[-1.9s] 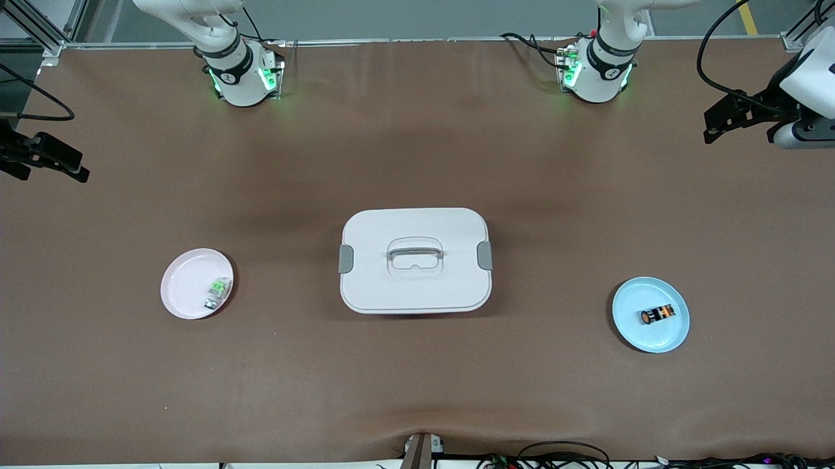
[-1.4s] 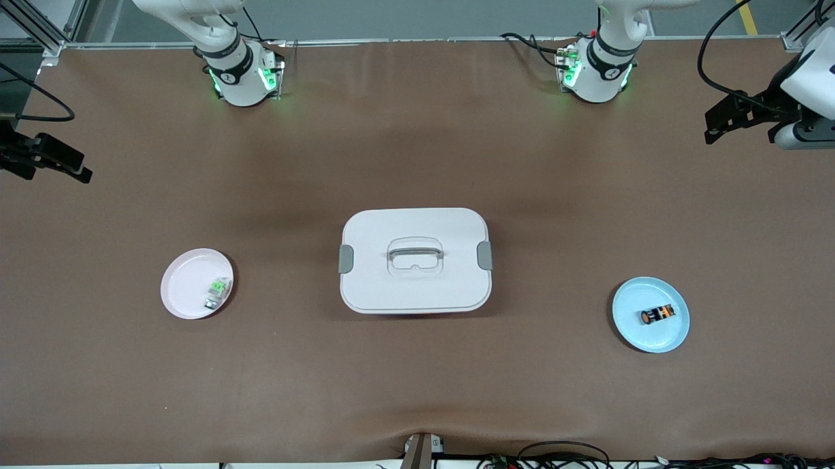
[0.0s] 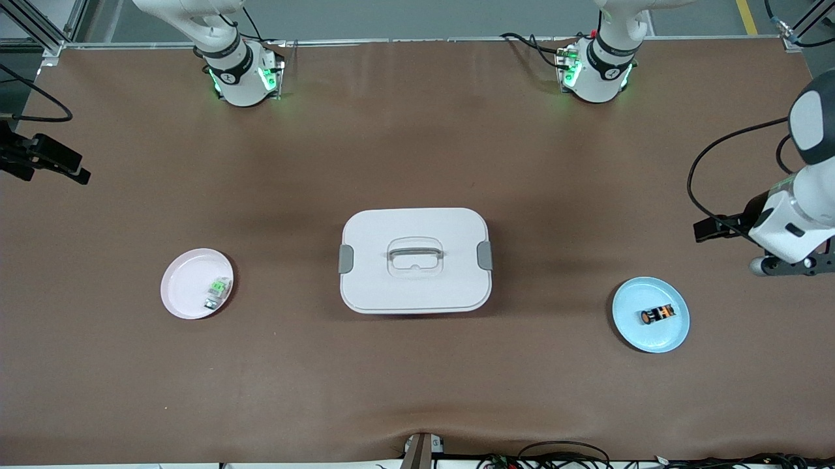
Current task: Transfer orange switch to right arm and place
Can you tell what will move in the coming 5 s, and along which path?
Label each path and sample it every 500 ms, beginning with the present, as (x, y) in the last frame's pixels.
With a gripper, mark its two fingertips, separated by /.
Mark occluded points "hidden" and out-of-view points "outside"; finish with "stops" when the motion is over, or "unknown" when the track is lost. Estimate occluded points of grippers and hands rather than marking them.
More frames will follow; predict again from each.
orange and black switch: (658, 314) (658, 314) (658, 314) (658, 314) (658, 314) (658, 314) (658, 314) (657, 313) (653, 310) (642, 303) (626, 277)
robot's left gripper: (699, 238)/(748, 234) (693, 263)/(739, 259) (679, 291)/(722, 287) (661, 309)/(700, 304) (653, 316)/(689, 311) (649, 320)/(684, 315) (646, 320)/(680, 315) (643, 317)/(675, 313) (643, 317)/(669, 314) (630, 307)/(656, 301) (615, 281)/(642, 273)

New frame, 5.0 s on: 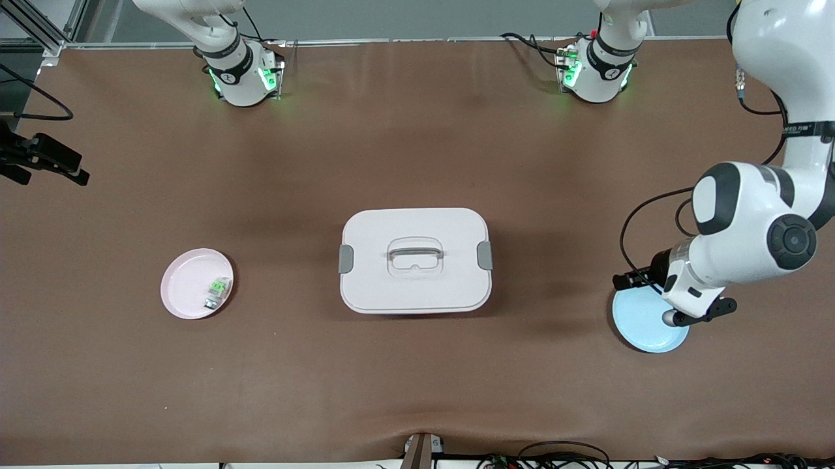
orange and black switch: (629, 280) (595, 246) (552, 219) (515, 195) (483, 178) (460, 169) (447, 166) (435, 162) (428, 163) stops
robot's left gripper: (617, 284)/(643, 276) (585, 252)/(611, 241) (543, 227)/(567, 212) (504, 207)/(525, 189) (471, 191)/(492, 169) (449, 184)/(470, 161) (435, 178)/(455, 153) (425, 178)/(444, 151) (419, 182)/(437, 154) stops
robot's right gripper: (30, 180)/(84, 180) (30, 180)/(85, 180) (26, 179)/(81, 180) (4, 179)/(65, 177) (41, 178)/(94, 171) (116, 172)/(153, 172) (172, 165)/(204, 171) (232, 140)/(259, 147) (324, 118)/(353, 121) (360, 132)/(389, 138) (399, 149)/(428, 157)

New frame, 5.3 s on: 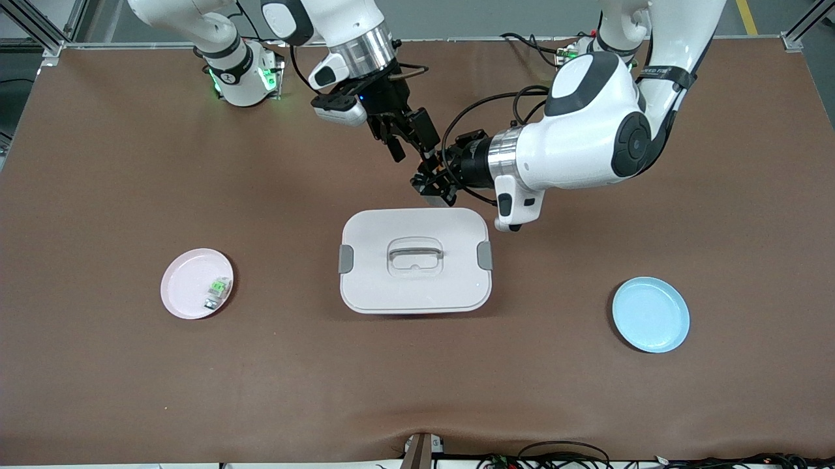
orange and black switch: (425, 168) (425, 168) (425, 168) (425, 168) (425, 168) (424, 167) (419, 179) (397, 199) (363, 220) (308, 227) (241, 227)
robot's left gripper: (417, 185)/(435, 158) (417, 185)/(435, 158) (417, 186)/(435, 158) (417, 186)/(435, 158) (415, 186)/(433, 158) (416, 187)/(435, 159) (432, 204)/(455, 167) (508, 230)/(527, 191) (580, 242)/(605, 209) (636, 247)/(675, 225) (706, 247)/(755, 233)
robot's right gripper: (402, 160)/(433, 169) (398, 164)/(432, 171) (410, 164)/(444, 171) (413, 163)/(446, 169) (426, 168)/(442, 171) (426, 169)/(442, 171) (423, 173)/(438, 177) (403, 191)/(419, 195) (367, 214)/(384, 217) (309, 220)/(327, 222) (228, 217)/(248, 214)

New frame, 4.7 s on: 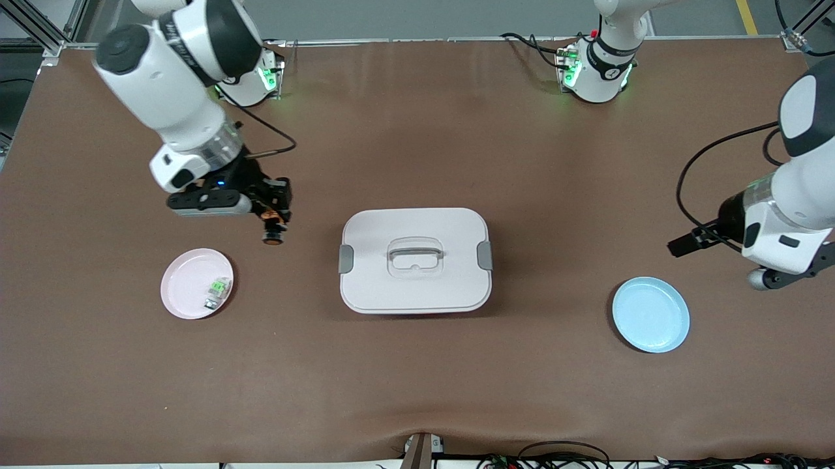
orange and black switch: (274, 228) (210, 227) (172, 233) (166, 241) (161, 249) (166, 260) (170, 266) (177, 269) (185, 272) (192, 271) (198, 270)
robot's left gripper: (673, 249)/(717, 230) (728, 241)/(779, 230) (727, 226)/(783, 220) (711, 186)/(768, 181) (710, 180)/(766, 176) (709, 176)/(764, 172) (694, 179)/(750, 177) (699, 169)/(757, 169) (704, 166)/(764, 170) stops
robot's right gripper: (268, 219)/(287, 218) (202, 221)/(221, 214) (162, 233)/(179, 222) (143, 244)/(159, 231) (148, 255)/(161, 241) (153, 266)/(165, 253) (157, 273)/(167, 259) (162, 276)/(172, 262) (171, 280)/(180, 266) (186, 278)/(193, 265) (189, 278)/(196, 265)

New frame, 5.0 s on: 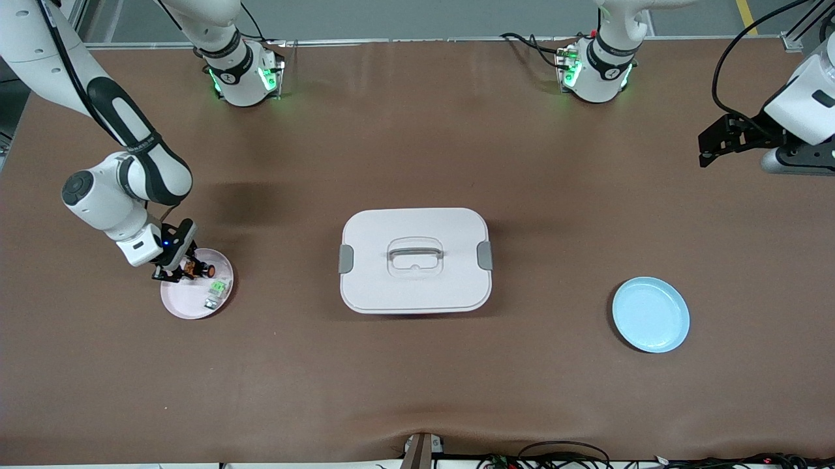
robot's left gripper: (703, 163)/(762, 166) (710, 163)/(770, 165) (713, 162)/(773, 164) (715, 162)/(774, 164) (717, 162)/(777, 163) (720, 162)/(781, 163) (717, 157)/(777, 159) (713, 158)/(772, 161) stops
robot's right gripper: (189, 278)/(196, 265) (184, 282)/(196, 260) (178, 284)/(193, 254) (172, 284)/(187, 253) (156, 281)/(175, 247) (135, 277)/(160, 245) (110, 272)/(143, 244) (96, 263)/(136, 246) (73, 249)/(115, 244) (54, 229)/(101, 221) (33, 213)/(87, 205)

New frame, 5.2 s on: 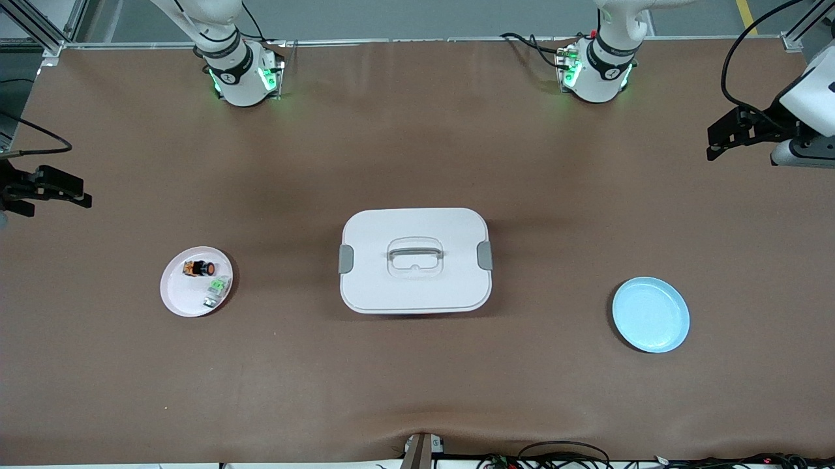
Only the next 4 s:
robot's right gripper: (35, 211)/(88, 203) (24, 187)/(81, 179) (42, 178)/(99, 170) (58, 170)/(112, 163) (54, 165)/(108, 160) (50, 165)/(104, 160) (44, 158)/(97, 155) (44, 156)/(95, 159) (48, 150)/(99, 153)

